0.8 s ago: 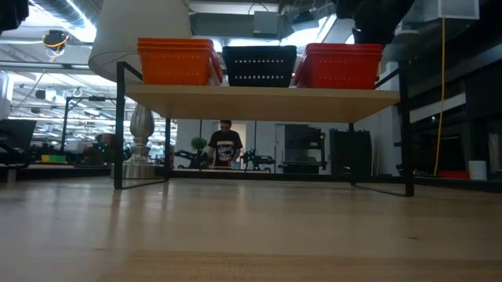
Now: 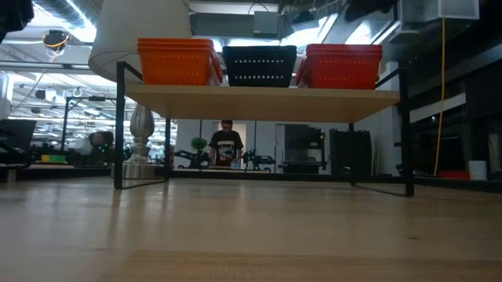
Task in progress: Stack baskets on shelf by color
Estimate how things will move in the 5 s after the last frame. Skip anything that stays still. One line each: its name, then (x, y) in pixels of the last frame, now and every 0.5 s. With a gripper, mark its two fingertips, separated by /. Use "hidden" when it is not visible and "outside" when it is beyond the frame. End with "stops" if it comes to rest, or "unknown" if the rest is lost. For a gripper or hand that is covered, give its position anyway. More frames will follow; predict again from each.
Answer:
stack of orange baskets: (179, 62) (179, 62) (179, 62) (179, 62) (179, 62) (182, 65) (186, 69) stops
stack of red baskets: (340, 67) (340, 67) (340, 67) (340, 67) (340, 67) (340, 68) (339, 69) (339, 69) (337, 72) (335, 76) (335, 76)
left gripper: (32, 16)/(22, 27) (76, 28)/(59, 35) (90, 36)/(65, 60) (94, 25)/(88, 61) (100, 37)/(99, 68) (119, 65)/(104, 87) (130, 80)/(104, 98) stops
right gripper: (345, 17)/(355, 19) (450, 10)/(456, 9) (431, 20)/(454, 51) (408, 31)/(430, 68) (387, 40)/(414, 63) (379, 60)/(406, 74) (383, 74)/(405, 84) (390, 78)/(405, 88) (381, 92)/(399, 98) (381, 94)/(398, 104) (390, 99)/(403, 118)

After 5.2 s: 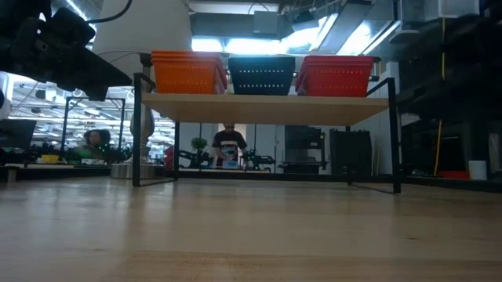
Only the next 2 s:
right gripper: (395, 102)/(405, 125) (400, 89)/(420, 114) (403, 78)/(431, 104) stops

